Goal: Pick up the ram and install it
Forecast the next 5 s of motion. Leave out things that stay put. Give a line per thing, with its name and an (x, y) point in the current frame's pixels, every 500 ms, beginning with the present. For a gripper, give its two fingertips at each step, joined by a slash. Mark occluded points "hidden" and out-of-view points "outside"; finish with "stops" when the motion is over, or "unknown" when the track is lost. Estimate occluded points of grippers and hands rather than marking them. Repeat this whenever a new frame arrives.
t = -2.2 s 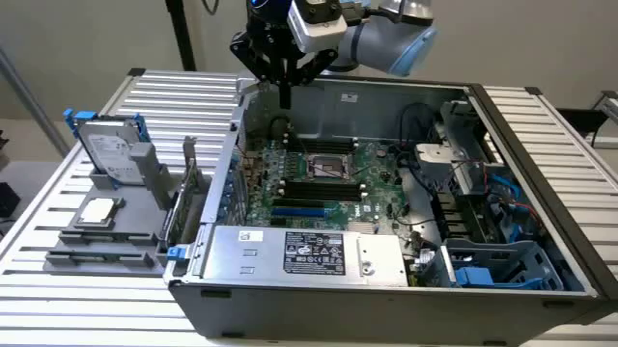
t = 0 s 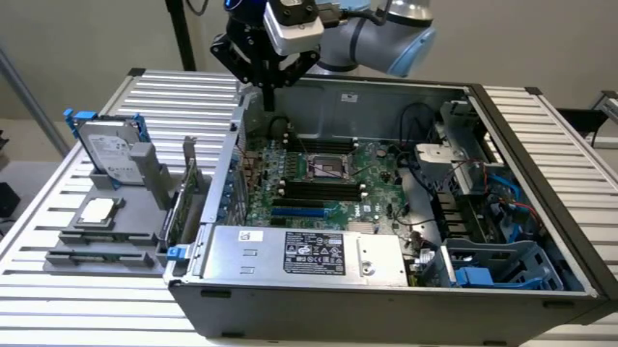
gripper: (271, 106)/(270, 106) (257, 109)/(256, 109) (240, 111)/(239, 111) (222, 114)/(221, 114) (204, 116)/(203, 116) (185, 119)/(184, 119) (166, 121)/(165, 121) (146, 124)/(145, 124) (126, 127)/(125, 127) (105, 130)/(105, 130) (84, 134)/(84, 134)

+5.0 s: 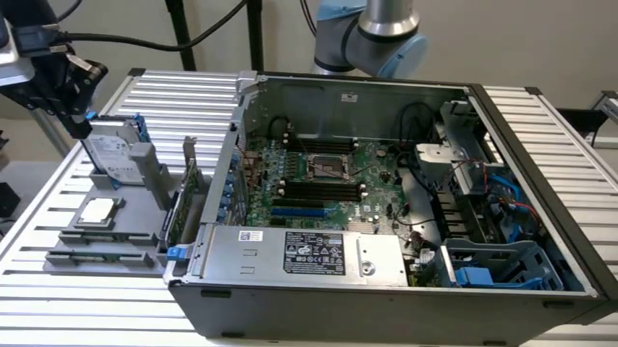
gripper: (84, 134)/(84, 134) (63, 137)/(63, 137) (51, 142)/(51, 142) (49, 146)/(48, 146) (47, 150)/(47, 150) (47, 155)/(46, 155) (45, 160)/(44, 160) stops

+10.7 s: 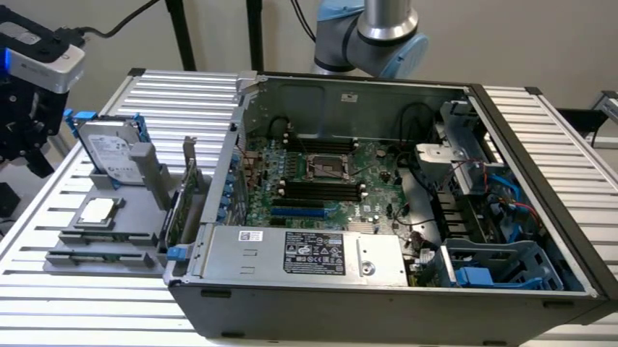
gripper: (45, 171)/(45, 172) (46, 173)/(45, 173) (47, 175)/(46, 175) (47, 176)/(47, 176) (49, 178)/(48, 178) (51, 180)/(50, 180) (54, 181)/(54, 182) (59, 182)/(57, 184) (65, 176)/(52, 192) (68, 178)/(53, 198) (71, 184)/(56, 204)

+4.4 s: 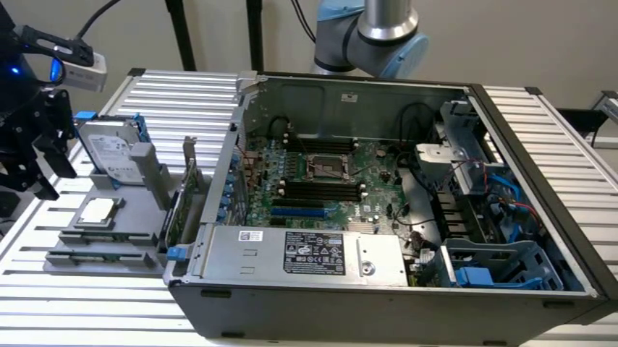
gripper: (67, 177)/(52, 197) (71, 182)/(55, 203) (73, 188)/(58, 209) (76, 194)/(61, 214) (79, 199)/(64, 220) (82, 204)/(67, 225) (84, 209)/(70, 229) (87, 214)/(73, 235) (89, 220)/(75, 240) (90, 226)/(77, 247) (92, 230)/(80, 251)

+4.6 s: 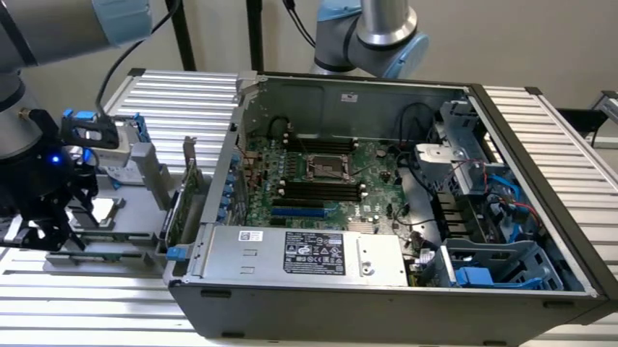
gripper: (90, 227)/(78, 248) (92, 231)/(81, 252) (94, 234)/(83, 255) (97, 236)/(87, 257) (99, 239)/(90, 260) (101, 242)/(91, 263) (101, 244)/(92, 265) (103, 247)/(95, 267) stops

